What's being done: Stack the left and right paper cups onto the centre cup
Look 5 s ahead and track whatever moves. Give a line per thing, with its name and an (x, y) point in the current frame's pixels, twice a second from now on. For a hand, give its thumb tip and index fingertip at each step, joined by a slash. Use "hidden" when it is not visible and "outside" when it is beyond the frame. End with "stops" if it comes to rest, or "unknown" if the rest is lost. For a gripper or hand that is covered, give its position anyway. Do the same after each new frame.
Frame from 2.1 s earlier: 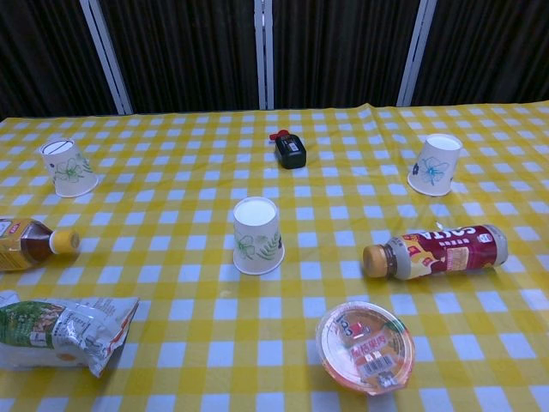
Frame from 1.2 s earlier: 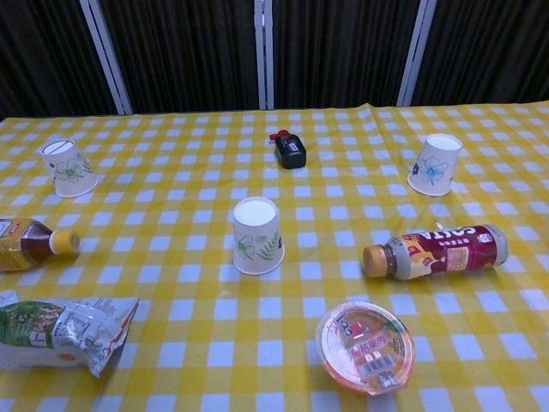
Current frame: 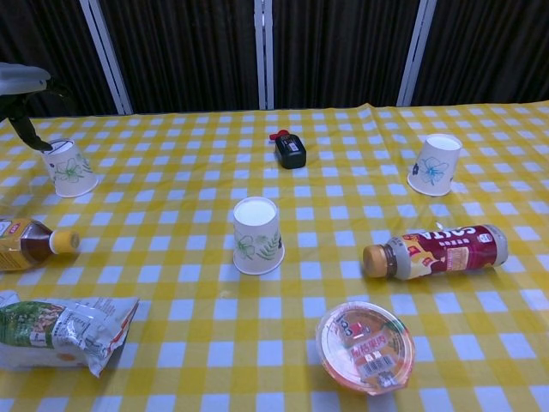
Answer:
paper cup with green flower print: (69, 168) (69, 168) (69, 162) (89, 143) (167, 141) (240, 168) (247, 192) (256, 219) (256, 225) stops
left robot hand: (51, 148)/(69, 97) (54, 159)/(72, 130) (56, 159)/(73, 136) (79, 141)/(95, 117) (153, 140)/(174, 111) (223, 167)/(255, 140) (221, 191)/(267, 143) (202, 211)/(267, 123) (157, 185)/(208, 80) outside outside

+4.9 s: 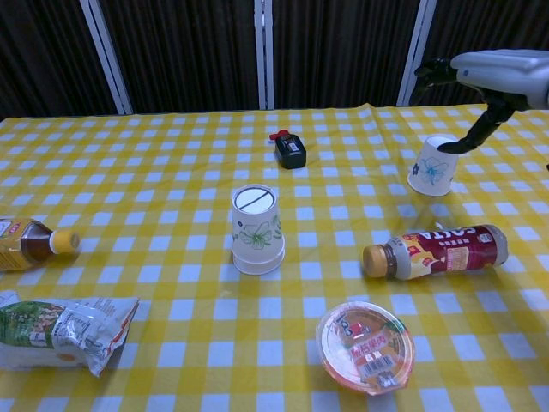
paper cup with blue flower print: (435, 165) (435, 165) (435, 165) (424, 159) (379, 142) (311, 138) (276, 161) (270, 178) (268, 183) (266, 188) (264, 197)
right robot hand: (438, 148)/(412, 104) (430, 156)/(405, 111) (447, 160)/(426, 125) (439, 152)/(424, 126) (399, 135)/(380, 105) (338, 130)/(313, 90) (304, 154)/(275, 114) (296, 172)/(268, 134) (294, 179)/(266, 140) (301, 181)/(268, 130) (318, 177)/(275, 100)

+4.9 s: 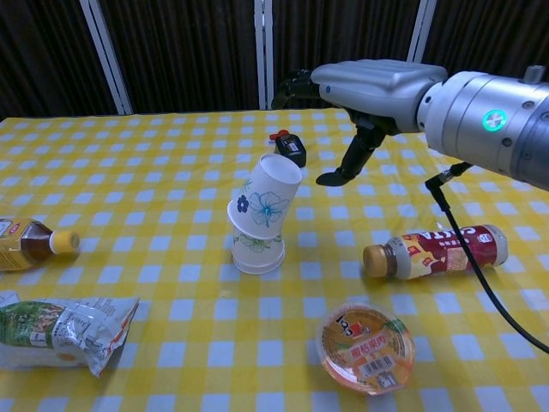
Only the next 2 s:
paper cup with blue flower print: (264, 197) (264, 197) (264, 197) (259, 215) (256, 225)
right robot hand: (317, 181)/(274, 107) (318, 160)/(279, 72) (279, 172)/(243, 83) (263, 161)/(230, 69) (254, 155)/(223, 61)

